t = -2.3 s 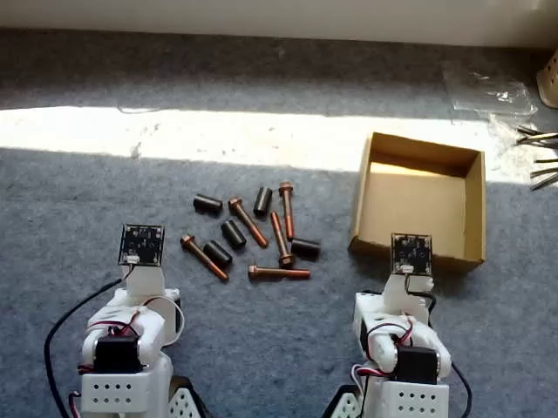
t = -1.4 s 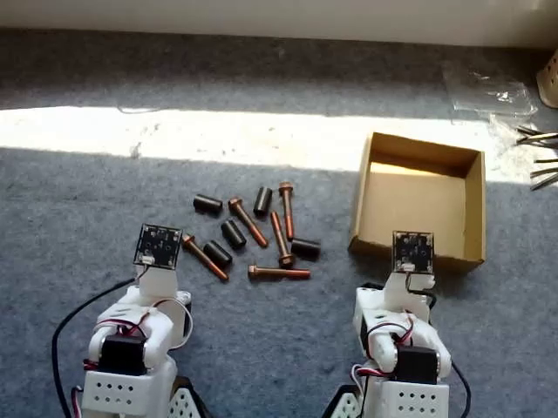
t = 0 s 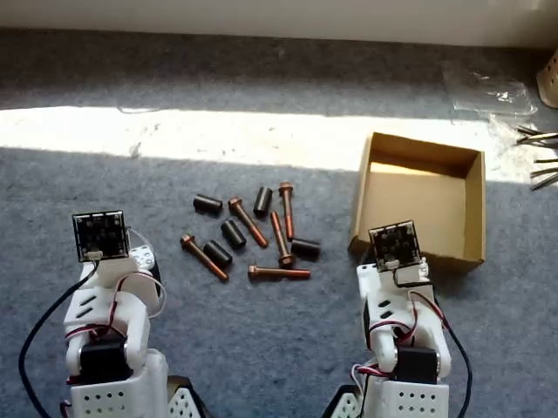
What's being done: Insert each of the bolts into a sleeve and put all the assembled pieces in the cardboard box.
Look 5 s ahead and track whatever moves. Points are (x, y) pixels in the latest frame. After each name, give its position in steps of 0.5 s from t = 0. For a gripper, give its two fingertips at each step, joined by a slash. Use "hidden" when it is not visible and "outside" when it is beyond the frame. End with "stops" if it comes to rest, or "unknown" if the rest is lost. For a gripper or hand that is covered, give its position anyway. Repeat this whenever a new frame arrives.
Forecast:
left gripper: (122, 253)/(130, 252) (127, 258)/(135, 258) (133, 263)/(140, 264) (138, 268)/(146, 271) (145, 271)/(152, 273) (130, 268)/(137, 269) (115, 264)/(123, 264) stops
right gripper: (377, 250)/(385, 248) (366, 248)/(375, 246) (356, 247)/(365, 243) (346, 246)/(355, 240) (318, 242)/(325, 226) (305, 245)/(310, 224) (304, 252)/(308, 230) (304, 259)/(308, 238) (303, 262)/(307, 242) (302, 265)/(306, 246) (300, 266)/(306, 248)

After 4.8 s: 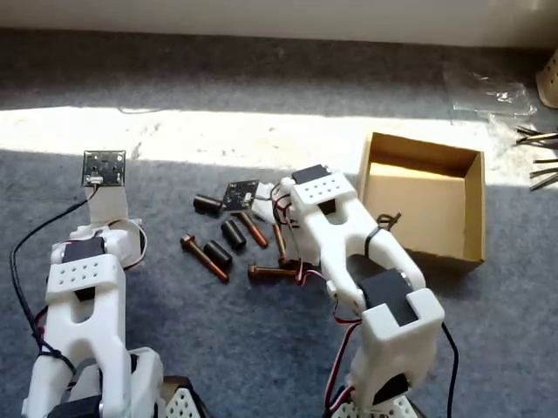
left gripper: (115, 266)/(123, 265) (115, 266)/(123, 265) (117, 266)/(125, 265) (127, 268)/(135, 268) (140, 269)/(148, 270) (148, 265)/(157, 265) (156, 262)/(165, 261) (165, 258)/(175, 255) (173, 255)/(188, 248) (176, 253)/(197, 243) (179, 251)/(198, 241)
right gripper: (301, 267)/(305, 249) (298, 263)/(307, 247) (296, 246)/(307, 232) (296, 198)/(309, 187) (294, 190)/(310, 179) (305, 213)/(322, 203) (315, 235)/(333, 227) (320, 248)/(338, 240) (315, 244)/(335, 238) (311, 244)/(331, 238) (310, 244)/(330, 238)

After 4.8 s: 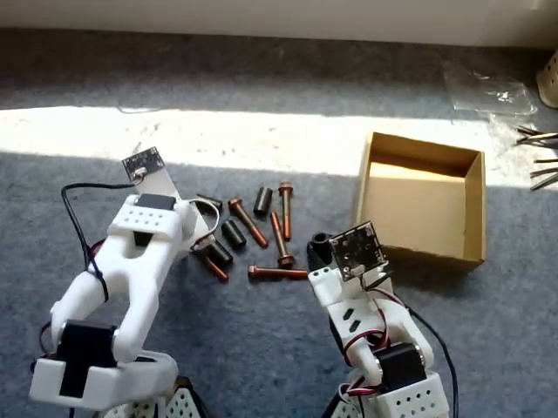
black sleeve: (321, 244) (321, 244) (320, 247) (312, 252) (302, 248) (299, 236) (292, 236) (266, 246) (255, 252) (255, 250) (257, 247)
copper-colored bolt: (204, 257) (202, 259) (190, 262) (172, 254) (158, 233) (153, 221) (166, 211) (171, 197) (188, 186) (208, 188) (221, 198)
left gripper: (178, 252)/(200, 241) (180, 250)/(195, 241) (176, 249)/(189, 244) (164, 238)/(177, 236) (151, 216)/(165, 216) (144, 205)/(158, 205) (155, 191)/(173, 191) (155, 179)/(176, 176) (171, 169)/(195, 166) (190, 173)/(214, 170) (202, 184)/(225, 181)
right gripper: (310, 244)/(330, 238) (310, 244)/(330, 238) (309, 247)/(329, 241) (302, 252)/(322, 244) (290, 249)/(310, 239) (286, 234)/(307, 223) (280, 233)/(301, 223) (254, 246)/(276, 233) (242, 252)/(263, 238) (242, 250)/(264, 236) (242, 247)/(264, 233)

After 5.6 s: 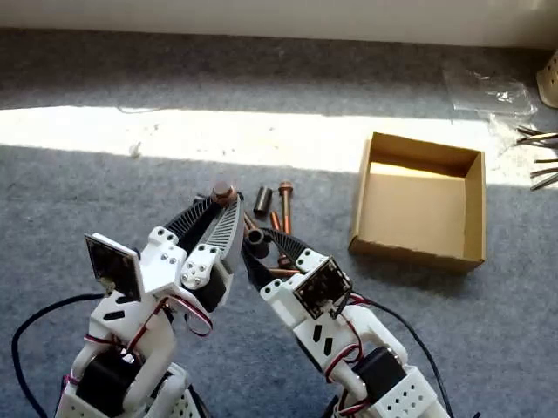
black sleeve: (258, 244) (258, 244) (258, 244) (258, 244) (257, 245) hidden (253, 247) (284, 243) (324, 236) (366, 224) (385, 210)
copper-colored bolt: (237, 209) (243, 210) (248, 211) (248, 215) (248, 227) (253, 241) (254, 248) (285, 245) (324, 238) (365, 228) (386, 213)
left gripper: (215, 197)/(239, 194) (222, 197)/(246, 194) (228, 199)/(253, 195) (227, 202)/(251, 199) (226, 210)/(254, 211) (228, 220)/(264, 228) (228, 219)/(278, 234) (200, 213)/(229, 222) (169, 208)/(174, 208) (161, 205)/(166, 205) (159, 206)/(165, 206)
right gripper: (243, 243)/(265, 229) (243, 243)/(265, 229) (243, 243)/(265, 229) (243, 243)/(264, 229) (243, 244)/(263, 231) (243, 246)/(263, 232) (242, 247)/(263, 233) (273, 240)/(294, 229) (312, 232)/(334, 223) (353, 222)/(376, 217) (376, 205)/(397, 201)

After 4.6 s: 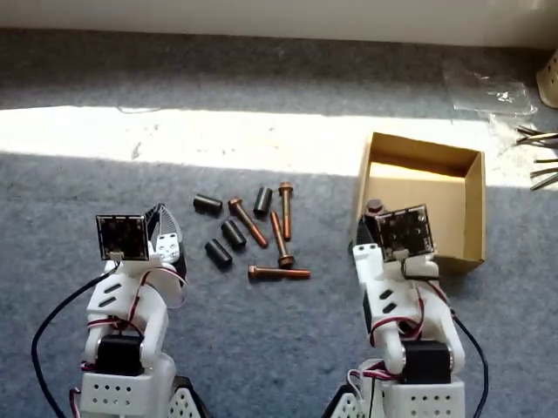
black sleeve: (374, 222) hidden hidden hidden (378, 198) hidden (371, 198) stops
copper-colored bolt: (373, 226) (387, 212) (390, 207) (384, 204) (379, 206) hidden (372, 206) stops
left gripper: (160, 205)/(165, 205) (159, 207)/(164, 207) (159, 208)/(164, 208) (159, 208)/(164, 208) (159, 208)/(164, 208) (150, 208)/(155, 208) (122, 211)/(127, 210) (98, 215)/(103, 214) (89, 218)/(94, 217) stops
right gripper: (362, 220)/(385, 216) (377, 204)/(398, 200) (381, 197)/(400, 195) (375, 196)/(396, 193) (370, 188)/(400, 183) (334, 183)/(363, 174) (270, 202)/(293, 188) (237, 223)/(257, 208) (223, 236)/(242, 221) (214, 246)/(232, 230) (213, 247)/(233, 233)

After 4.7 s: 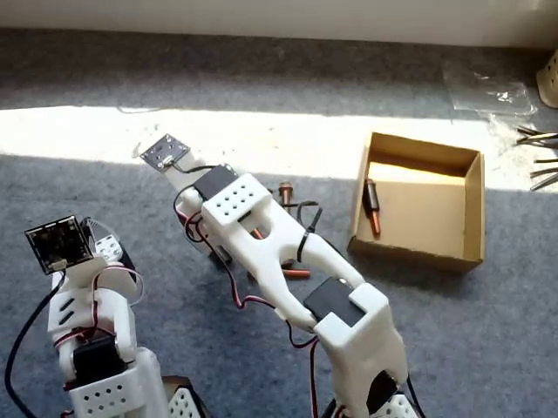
black sleeve: (219, 253) (219, 253) hidden hidden hidden (213, 238) (219, 210) hidden (335, 211) (339, 229) (338, 236)
left gripper: (85, 219)/(91, 218) (85, 219)/(91, 218) (85, 219)/(91, 218) (85, 219)/(91, 218) (85, 219)/(91, 218) (87, 218)/(92, 217) (95, 216)/(101, 215) (111, 212)/(117, 211) (131, 208)/(136, 207) (187, 201)/(194, 201) (189, 197)/(194, 197)
right gripper: (214, 246)/(233, 232) (213, 248)/(234, 234) (208, 256)/(229, 242) (207, 260)/(225, 247) (204, 260)/(220, 248) (205, 242)/(221, 231) (244, 203)/(262, 194) (302, 195)/(324, 186) (323, 215)/(346, 206) (327, 233)/(350, 226) (326, 236)/(349, 230)

